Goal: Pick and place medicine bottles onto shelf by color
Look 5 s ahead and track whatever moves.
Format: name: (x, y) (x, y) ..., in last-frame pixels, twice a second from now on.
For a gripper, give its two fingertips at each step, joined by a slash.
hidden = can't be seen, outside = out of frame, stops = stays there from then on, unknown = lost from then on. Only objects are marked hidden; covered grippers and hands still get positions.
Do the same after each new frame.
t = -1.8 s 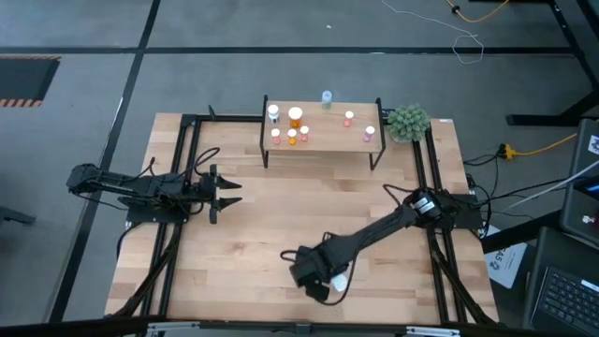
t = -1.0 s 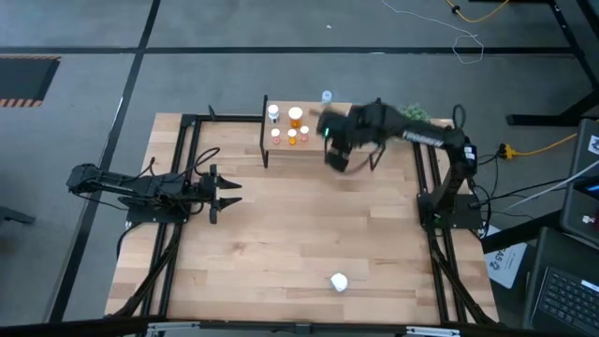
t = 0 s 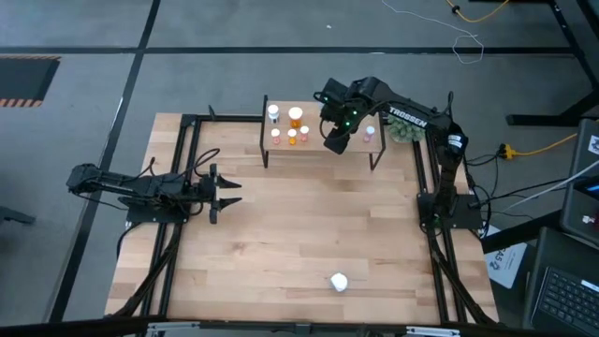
robot's right gripper: (337, 141)/(340, 136) (336, 141)/(339, 135) (336, 140)/(340, 132) (327, 136)/(333, 126) (324, 129)/(329, 121) (331, 200)/(332, 188) (350, 255)/(352, 242) (345, 273)/(348, 260) (335, 274)/(338, 258) (335, 284)/(345, 271) (336, 285)/(348, 273)

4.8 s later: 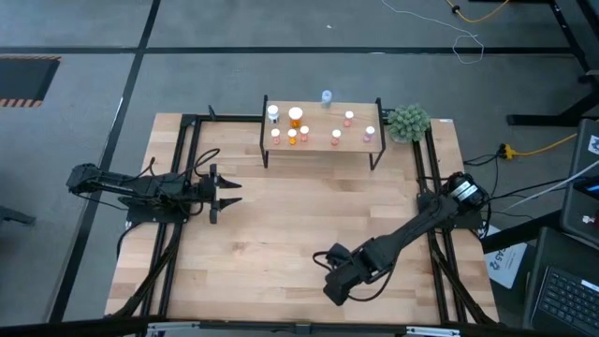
robot's right gripper: (337, 286)/(348, 273) (336, 285)/(347, 272) (333, 288)/(335, 270) (334, 295)/(327, 278) (336, 296)/(328, 279) (332, 296)/(326, 282) (321, 284)/(321, 283) (322, 291)/(321, 289) (327, 294)/(326, 283) (331, 299)/(328, 283) (336, 295)/(332, 279)

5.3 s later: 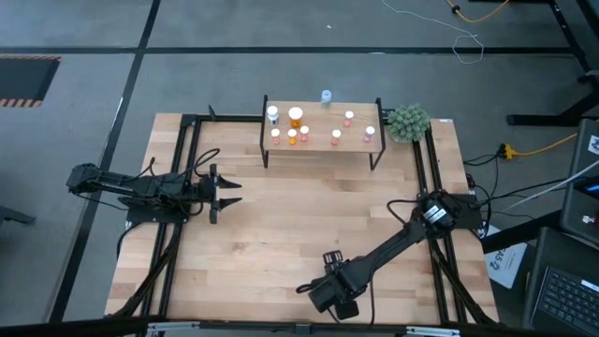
large white medicine bottle: hidden hidden hidden hidden (362, 169) (361, 159) (358, 142) (355, 131) (354, 142) stops
robot's right gripper: (338, 294)/(334, 278) (338, 293)/(334, 278) (339, 291)/(336, 278) (319, 259)/(320, 247) (330, 200)/(339, 188) (388, 132)/(401, 124) (367, 139)/(378, 133) (349, 126)/(359, 120) (349, 137)/(359, 131) (350, 134)/(359, 129) (346, 133)/(355, 127)

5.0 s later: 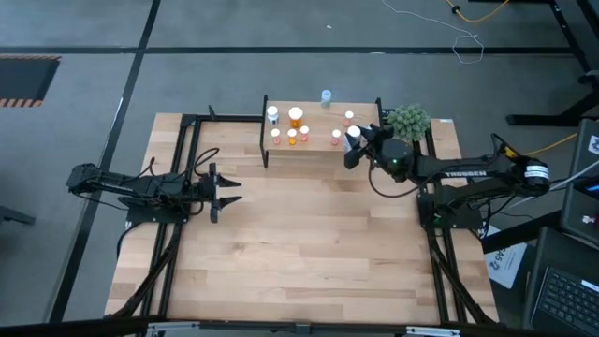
robot's right gripper: (346, 133)/(355, 127) (345, 132)/(354, 126) (342, 133)/(356, 123) (345, 121)/(359, 112) (339, 171)/(346, 155) (345, 207)/(348, 189) (355, 220)/(355, 203) (364, 219)/(363, 202) (369, 212)/(368, 196) (376, 187)/(378, 172) (376, 188)/(377, 173)

